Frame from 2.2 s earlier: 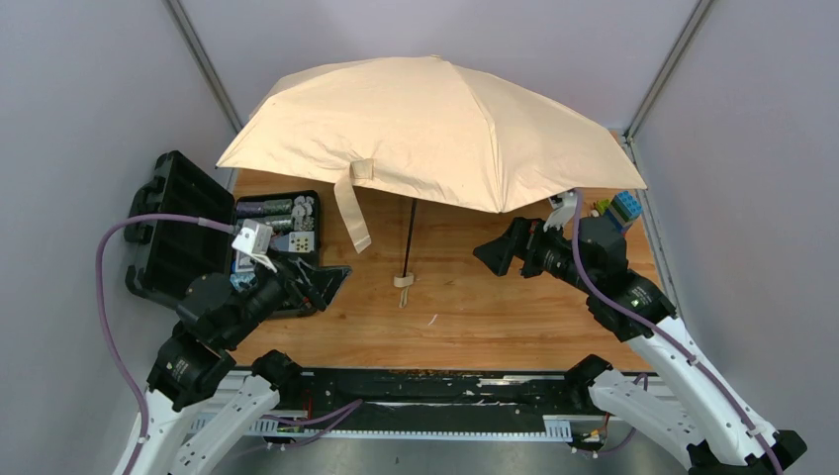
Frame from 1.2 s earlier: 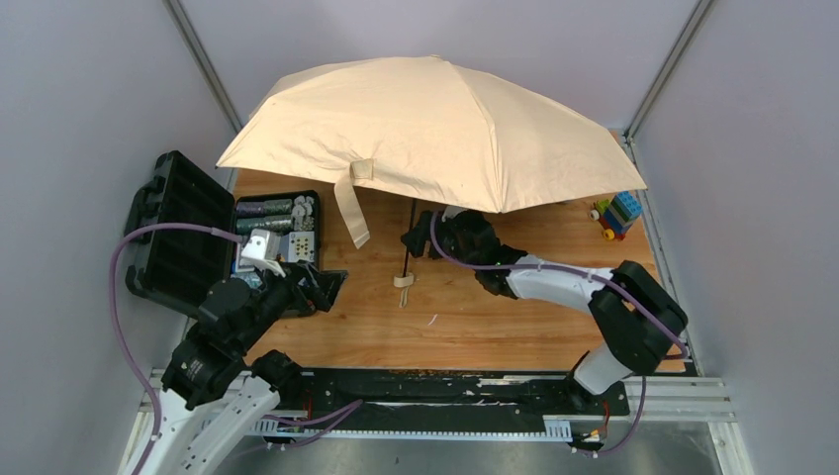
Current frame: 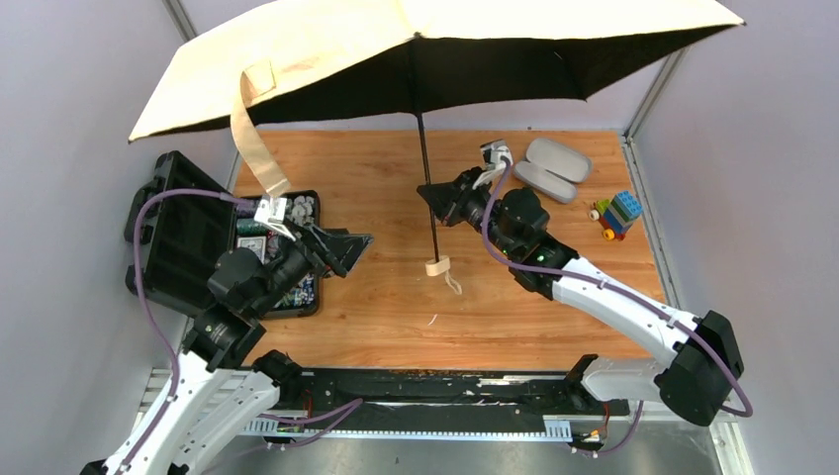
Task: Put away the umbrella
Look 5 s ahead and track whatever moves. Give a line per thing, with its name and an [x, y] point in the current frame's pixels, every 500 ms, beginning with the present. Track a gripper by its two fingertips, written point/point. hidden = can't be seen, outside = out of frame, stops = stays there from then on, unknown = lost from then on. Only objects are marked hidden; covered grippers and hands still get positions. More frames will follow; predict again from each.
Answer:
beige umbrella: [413, 68] [395, 87] [382, 131] [384, 145] [387, 127] [390, 120] [394, 118] [396, 118] [395, 123] [391, 149] [399, 178]
robot's left gripper: [349, 229]/[371, 233] [385, 184]/[401, 188] [405, 161]/[406, 162] [399, 174]/[399, 174] [383, 159]/[397, 156] [378, 121]/[385, 113] [380, 104]/[378, 97] [371, 95]/[370, 90] [373, 95]/[373, 95] [368, 99]/[369, 98] [385, 108]/[385, 107]
robot's right gripper: [421, 186]/[423, 186] [413, 219]/[414, 218] [409, 250]/[410, 249] [398, 278]/[411, 267] [398, 277]/[399, 276] [404, 281]/[405, 280] [404, 288]/[405, 287] [405, 291]/[406, 290] [405, 292]/[406, 291] [413, 290]/[415, 288] [418, 289]/[420, 288]

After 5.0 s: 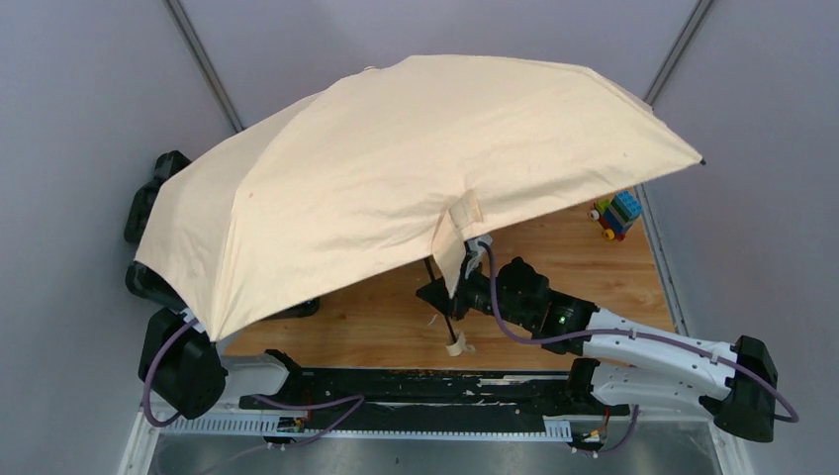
beige umbrella: [400, 178] [387, 168] [361, 159] [370, 133] [441, 90] [452, 82] [452, 85] [443, 92] [427, 101] [422, 106] [423, 107]
robot's left gripper: [384, 107]/[385, 106] [398, 129]/[398, 129] [383, 136]/[384, 131] [383, 126]/[378, 122] [402, 138]/[401, 128] [415, 89]/[412, 81] [425, 84]/[425, 77] [425, 82]/[427, 76] [413, 74]/[411, 67] [404, 75]/[402, 68] [396, 78]/[393, 71]
robot's right gripper: [418, 289]/[420, 287] [422, 280]/[424, 278] [426, 278]/[427, 276] [429, 274]/[430, 272] [437, 244]/[438, 243] [438, 237]/[439, 236] [437, 243]/[438, 242] [436, 251]/[436, 250] [433, 258]/[434, 257] stops

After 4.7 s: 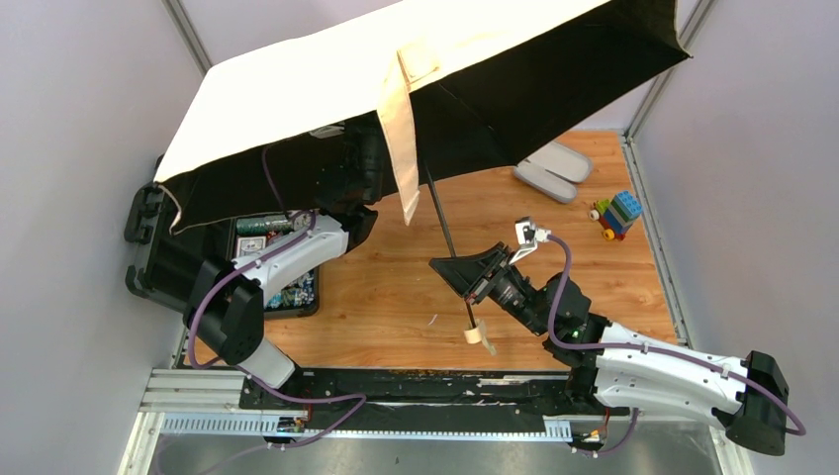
beige umbrella: [421, 106] [424, 107] [428, 104] [418, 107] [415, 123] [411, 133] [416, 160] [420, 182] [425, 187] stops
robot's left gripper: [403, 77]/[401, 71] [395, 78]/[393, 71] [399, 75]/[399, 75] [391, 73]/[391, 73] [405, 88]/[405, 88] [406, 91]/[406, 91] [397, 90]/[393, 89] [396, 93]/[393, 91] [391, 106]/[391, 106] [398, 111]/[401, 109] [405, 112]/[405, 112]
robot's right gripper: [431, 261]/[432, 260] [433, 263]/[434, 263] [434, 263]/[435, 263] [433, 262]/[435, 261] [418, 247]/[431, 233] [403, 238]/[417, 227] [407, 226]/[410, 225] [407, 230]/[409, 229] [411, 236]/[413, 234] [419, 240]/[421, 238] [420, 242]/[422, 240]

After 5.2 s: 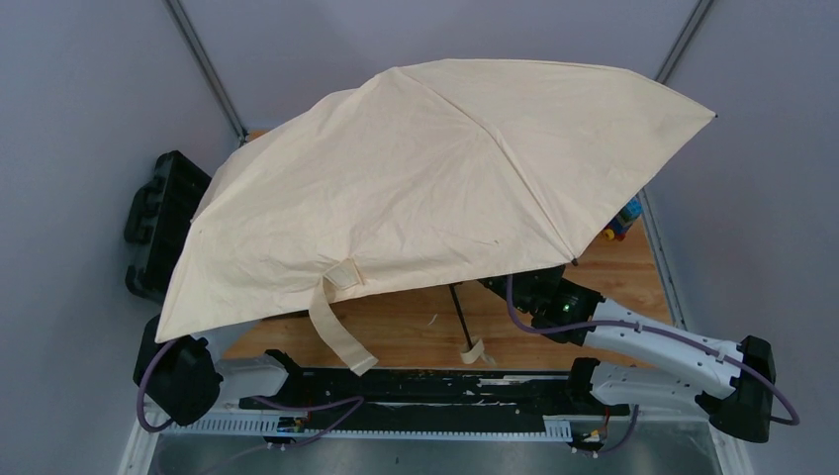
beige umbrella: [422, 189] [422, 197] [422, 202] [410, 187] [408, 147] [446, 115] [475, 87] [454, 96] [474, 182] [468, 132] [514, 114]
robot's left gripper: [400, 124]/[400, 124] [399, 136]/[404, 133] [393, 132]/[397, 129] [401, 133]/[401, 133] [403, 138]/[403, 138] [439, 188]/[453, 184] [399, 247]/[421, 249] [265, 152]/[300, 152] [345, 191]/[380, 194] [344, 172]/[377, 170] [304, 128]/[340, 125]
robot's right gripper: [419, 244]/[422, 243] [420, 250]/[422, 248] [422, 253]/[424, 251] [421, 245]/[423, 243] [420, 235]/[422, 233] [432, 228]/[434, 227] [477, 172]/[480, 172] [466, 203]/[469, 203] [457, 274]/[459, 274] [454, 225]/[456, 225] [470, 229]/[471, 229]

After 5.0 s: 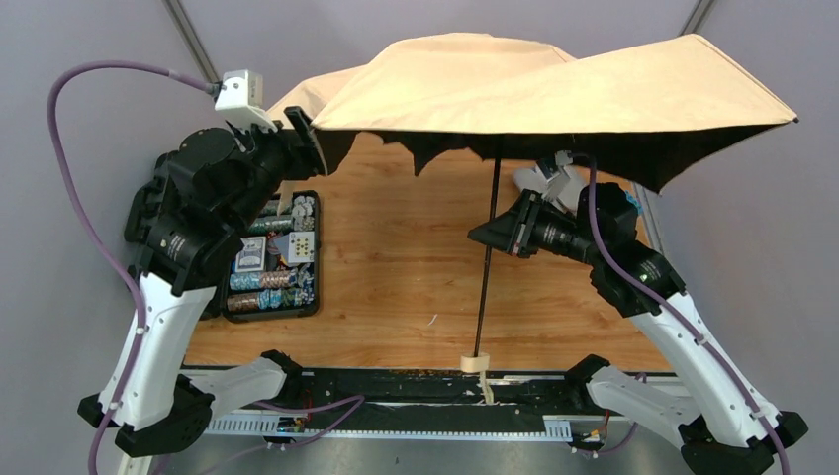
beige umbrella: [518, 113] [473, 172] [475, 211] [474, 218] [473, 221] [472, 225] [470, 228] [468, 229] [466, 234] [461, 243] [461, 246]
robot's left gripper: [307, 130]/[342, 128] [279, 144]/[312, 147] [350, 202]/[379, 202] [354, 199]/[384, 198] [338, 145]/[372, 144] [368, 199]/[396, 199] [368, 188]/[398, 186] [332, 157]/[364, 155] [366, 228]/[391, 226] [395, 232]/[418, 228] [356, 178]/[385, 174]
robot's right gripper: [470, 233]/[472, 233] [455, 280]/[457, 281] [454, 311]/[457, 312] [449, 277]/[470, 280] [488, 208]/[514, 197] [459, 214]/[487, 210] [450, 247]/[480, 244] [508, 155]/[547, 156] [497, 237]/[523, 245] [466, 244]/[492, 251] [527, 195]/[553, 203]

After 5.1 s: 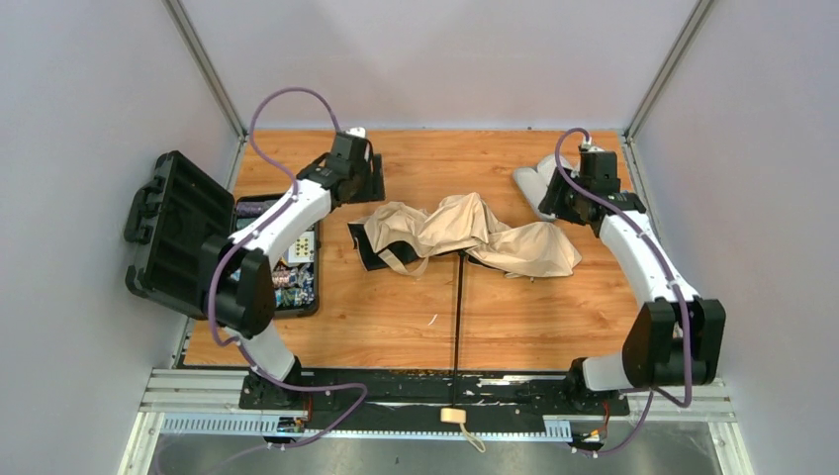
beige umbrella: [461, 247] [464, 248] [455, 250] [452, 251] [448, 252] [439, 247] [434, 238] [433, 228] [433, 232] [435, 267] [435, 239]
robot's left gripper: [356, 196]/[382, 194] [386, 249]/[405, 248] [406, 247]/[426, 241] [363, 198]/[388, 193] [384, 243]/[403, 239] [420, 243]/[434, 238] [426, 225]/[437, 221] [430, 122]/[439, 131] [427, 230]/[433, 237] [422, 266]/[433, 273] [383, 231]/[413, 238]
robot's right gripper: [542, 207]/[560, 212] [525, 251]/[538, 254] [486, 247]/[509, 252] [489, 204]/[521, 213] [463, 239]/[492, 247] [434, 237]/[452, 240] [432, 220]/[442, 220] [441, 130]/[445, 123] [432, 234]/[435, 227] [432, 258]/[435, 252] [450, 233]/[455, 231]

